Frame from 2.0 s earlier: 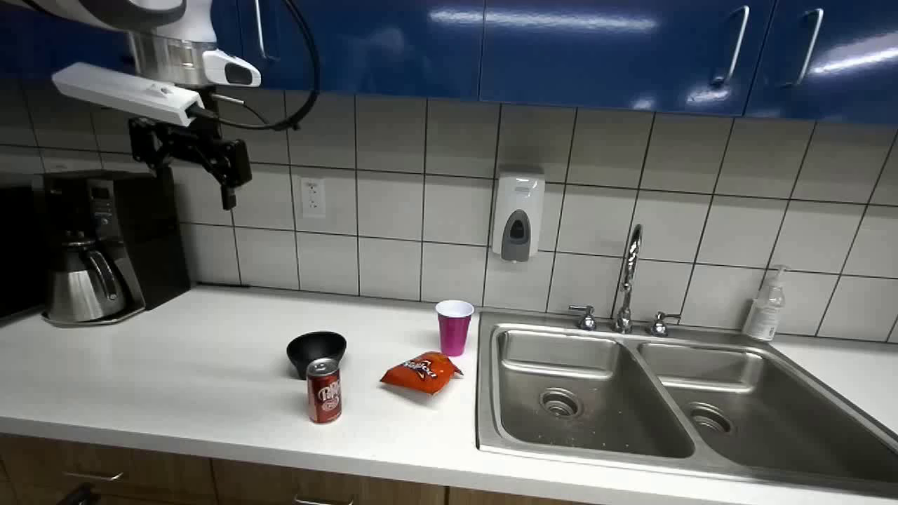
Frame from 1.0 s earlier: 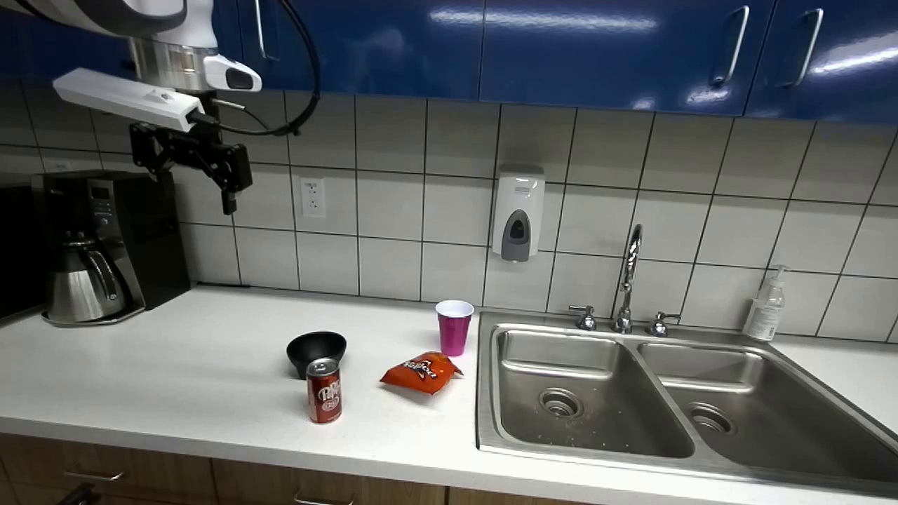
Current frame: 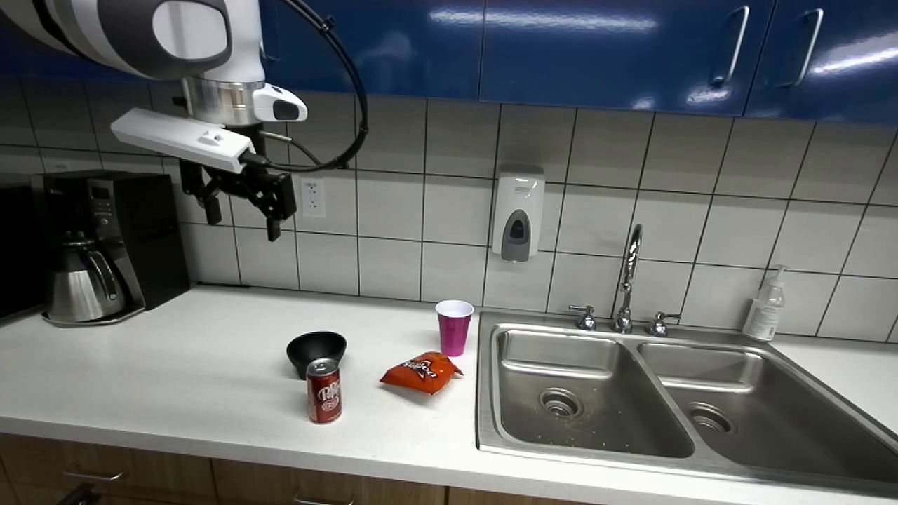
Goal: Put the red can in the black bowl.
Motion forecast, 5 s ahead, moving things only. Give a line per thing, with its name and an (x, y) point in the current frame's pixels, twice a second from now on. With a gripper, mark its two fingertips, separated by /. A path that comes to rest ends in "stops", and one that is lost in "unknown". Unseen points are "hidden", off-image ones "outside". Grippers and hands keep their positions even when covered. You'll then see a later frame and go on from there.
gripper: (274, 237)/(217, 224) (290, 249)/(233, 238) (304, 266)/(248, 256) (316, 286)/(262, 276) (322, 308)/(270, 299) (336, 322)/(285, 315) (342, 336)/(294, 330) (341, 349)/(295, 343) (341, 363)/(295, 356) (345, 375)/(300, 367) (346, 385)/(301, 377)

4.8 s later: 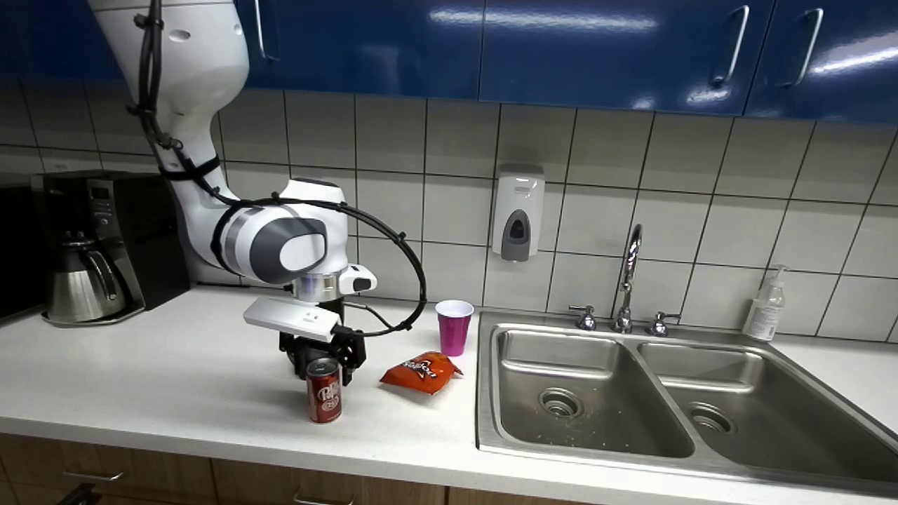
red soda can: (324, 390) (324, 390) (323, 390) (323, 389) (327, 381) (335, 352) (338, 325) (324, 322) (310, 319) (298, 316) (303, 322)
gripper: (346, 382)/(301, 373) (345, 389)/(301, 381) (344, 392)/(300, 383) (337, 395)/(308, 389) (340, 391)/(311, 385) (350, 357)/(322, 351) (352, 331)/(324, 326) (336, 317)/(307, 313) (317, 315)/(288, 311) (310, 318)/(284, 313) (319, 324)/(293, 320)

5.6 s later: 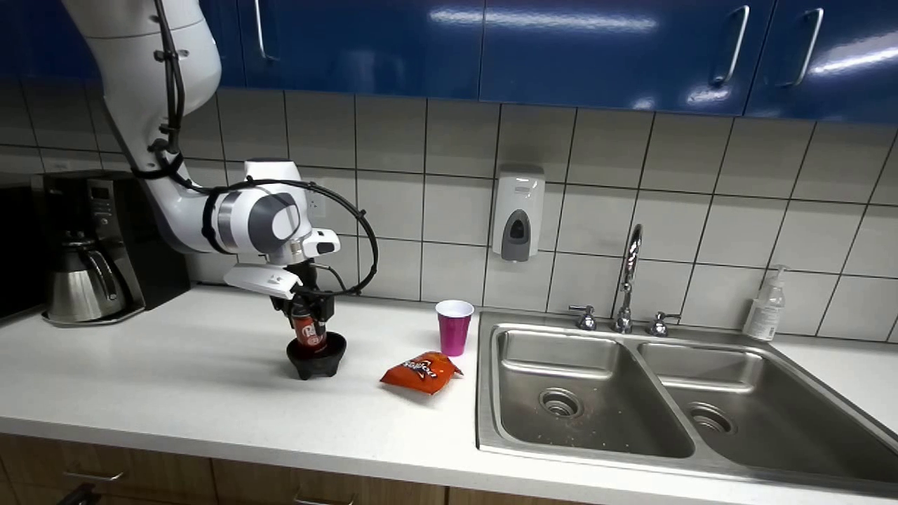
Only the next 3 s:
red soda can: (309, 328) (309, 333) (310, 337) (314, 343) stops
gripper: (321, 332)/(296, 328) (322, 340)/(299, 336) (326, 347)/(302, 343) (331, 345)/(300, 339) (336, 333)/(303, 327) (338, 311)/(304, 304) (328, 300)/(291, 291)

